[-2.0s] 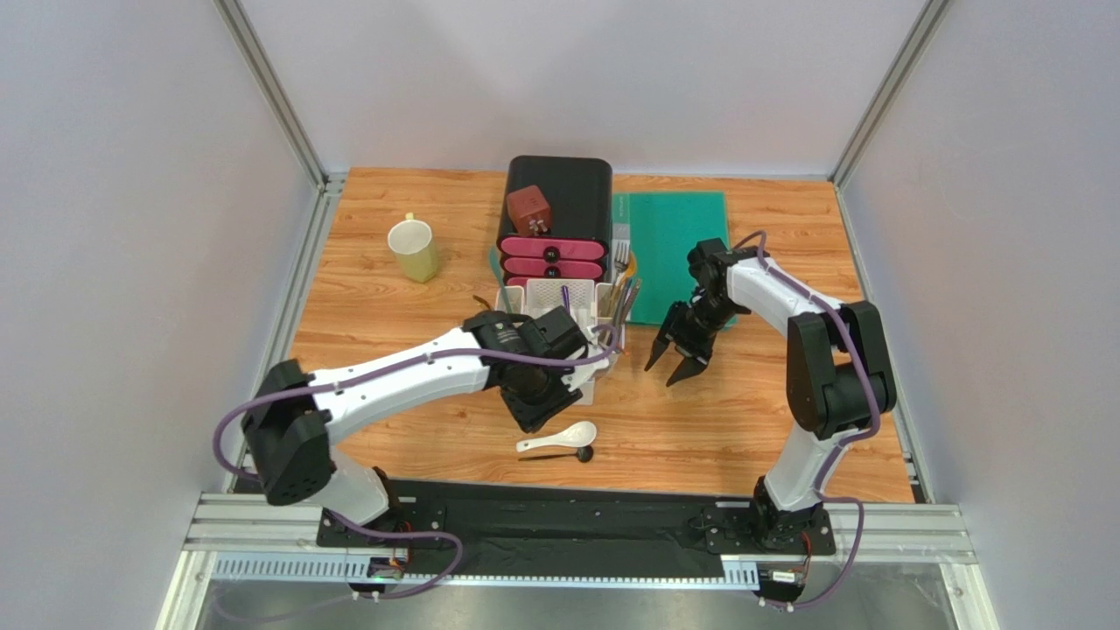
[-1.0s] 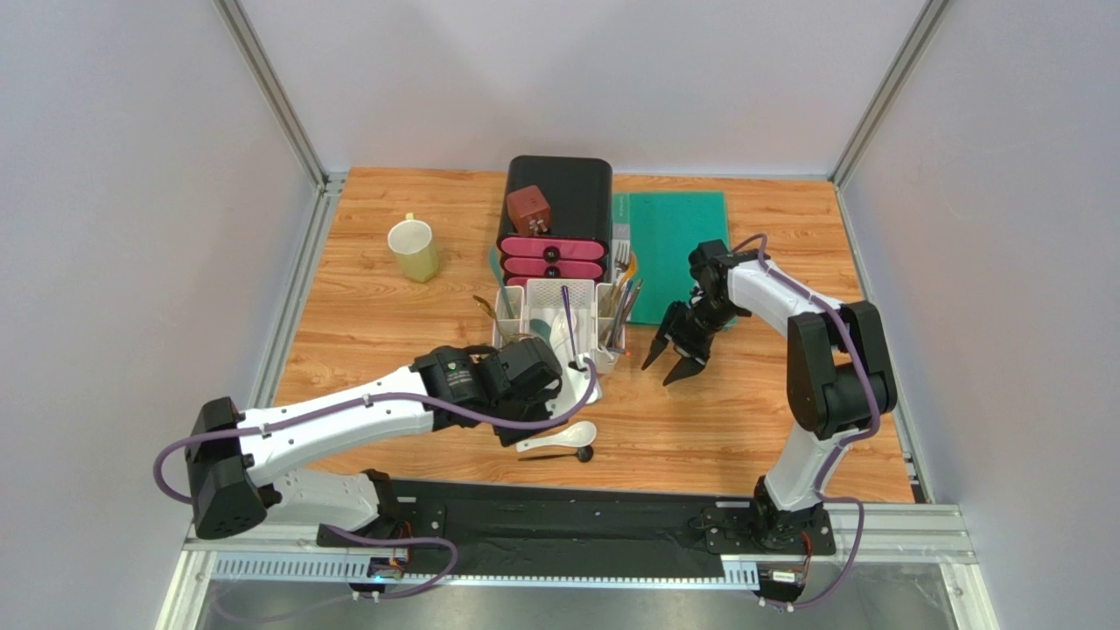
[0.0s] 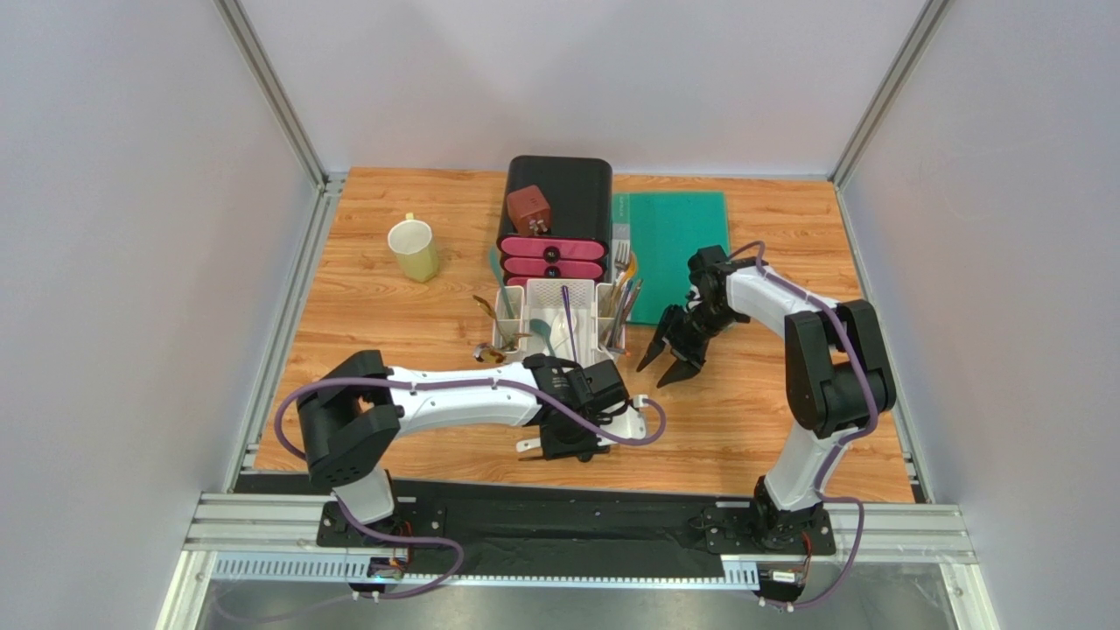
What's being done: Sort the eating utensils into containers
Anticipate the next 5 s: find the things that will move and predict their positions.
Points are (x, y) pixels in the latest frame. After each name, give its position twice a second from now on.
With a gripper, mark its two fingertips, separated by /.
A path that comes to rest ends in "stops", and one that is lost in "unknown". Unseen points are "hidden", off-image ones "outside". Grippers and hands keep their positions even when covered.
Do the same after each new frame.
white ceramic spoon: (562, 437) (562, 437) (562, 437) (562, 437) (567, 440) (575, 443) (577, 445) (582, 447) (582, 445) (577, 433) (559, 352)
robot's left gripper: (559, 442)/(561, 458) (563, 440)/(565, 456) (570, 427)/(573, 445) (566, 426)/(571, 449) (572, 428)/(576, 450) (579, 437)/(583, 453) (575, 439)/(579, 452) (575, 447)/(575, 448) (573, 446)/(573, 446) (566, 435)/(566, 435) (574, 391)/(574, 391)
robot's right gripper: (640, 369)/(658, 383) (642, 373)/(659, 388) (640, 372)/(658, 387) (643, 369)/(659, 384) (646, 367)/(662, 382) (650, 366)/(665, 381) (651, 364)/(666, 379) (653, 363)/(668, 378) (655, 363)/(669, 377) (656, 362)/(670, 377) (656, 343)/(669, 357)

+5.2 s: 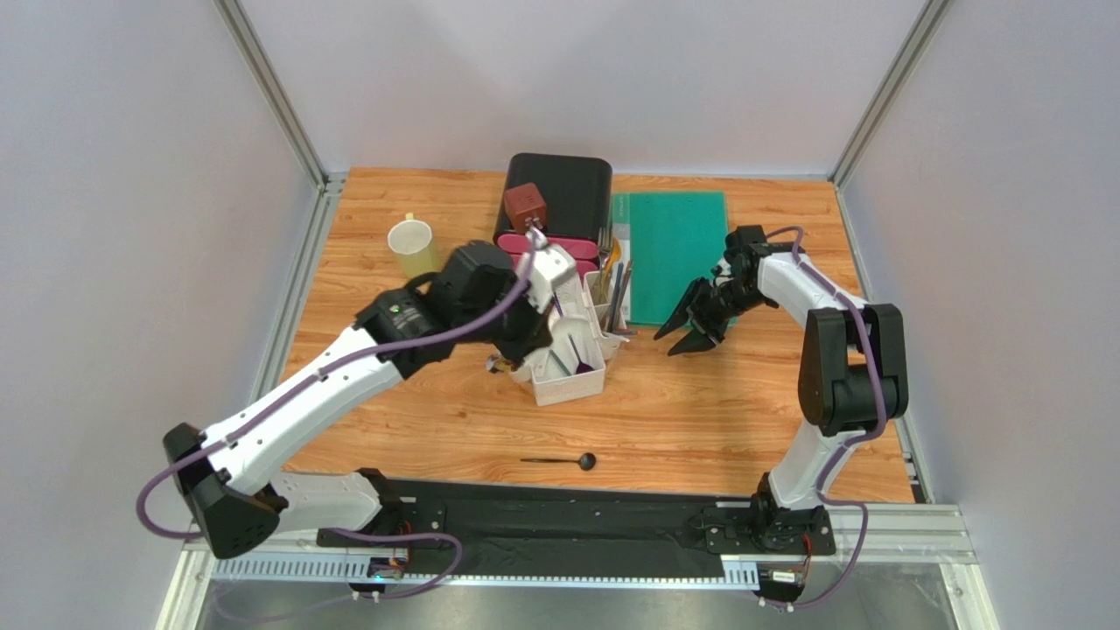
white ceramic spoon: (551, 319) (543, 283) (557, 280) (566, 283) (552, 309) (548, 326) (549, 352) (549, 352) hidden (549, 352) (549, 352)
robot's left gripper: (552, 341)/(552, 341) (540, 290)/(540, 290) (557, 287)/(557, 287) (563, 291)/(563, 291) (547, 319)/(547, 319) (547, 324)/(551, 323) (537, 309)/(542, 309) (592, 365)/(595, 371) (563, 414)/(567, 425) (552, 443)/(554, 454) (554, 461)/(556, 472)

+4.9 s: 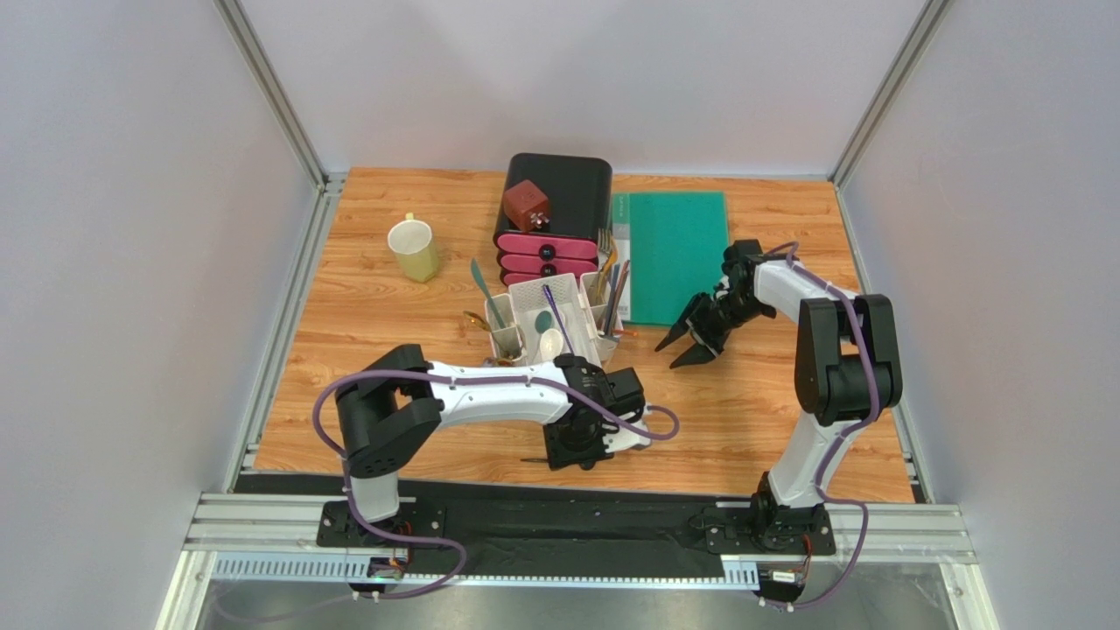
thin black spoon: (565, 460) (563, 462) (563, 462) (563, 459) (577, 417) (566, 312) (574, 307) (542, 345) (535, 351) (531, 353) (526, 352)
robot's left gripper: (554, 459)/(556, 470) (562, 455)/(564, 466) (562, 459)/(563, 468) (562, 468)/(562, 468) (597, 424)/(597, 424) (564, 302)/(564, 302) (576, 289)/(576, 289) (541, 323)/(541, 323) (538, 334)/(538, 334) (537, 338)/(540, 337) (551, 275)/(553, 275)
robot's right gripper: (658, 349)/(671, 364) (660, 353)/(673, 369) (660, 356)/(673, 371) (661, 355)/(673, 370) (660, 341)/(672, 356) (660, 315)/(672, 330) stops

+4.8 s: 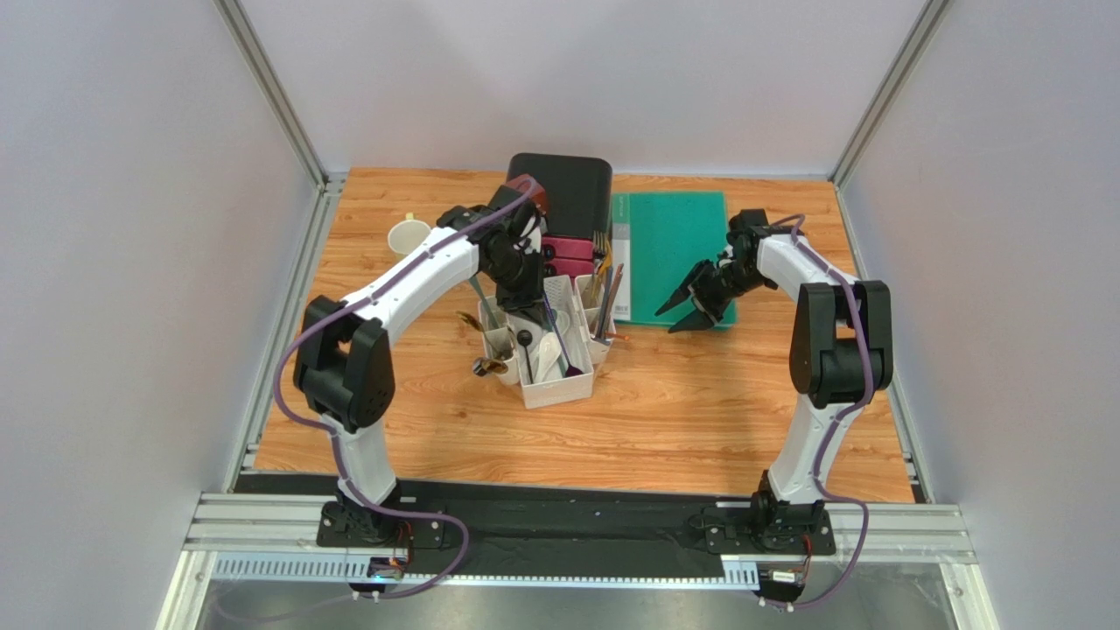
robot's left gripper: (545, 322)/(547, 322) (496, 254)/(496, 254) (460, 330)/(460, 330) (465, 337)/(465, 337) (488, 331)/(488, 331) (492, 329)/(492, 329) (498, 337)/(498, 337) (500, 343)/(500, 343) (455, 317)/(458, 316) (419, 303)/(426, 300) (420, 297)/(427, 293)
robot's right gripper: (659, 313)/(670, 329) (644, 308)/(655, 320) (627, 315)/(630, 317) (616, 322)/(618, 324) (606, 332)/(607, 333) (608, 345)/(609, 346) (613, 353)/(614, 353) (614, 352)/(622, 356) (637, 340)/(649, 347) (688, 305)/(698, 314) (703, 207)/(716, 216)

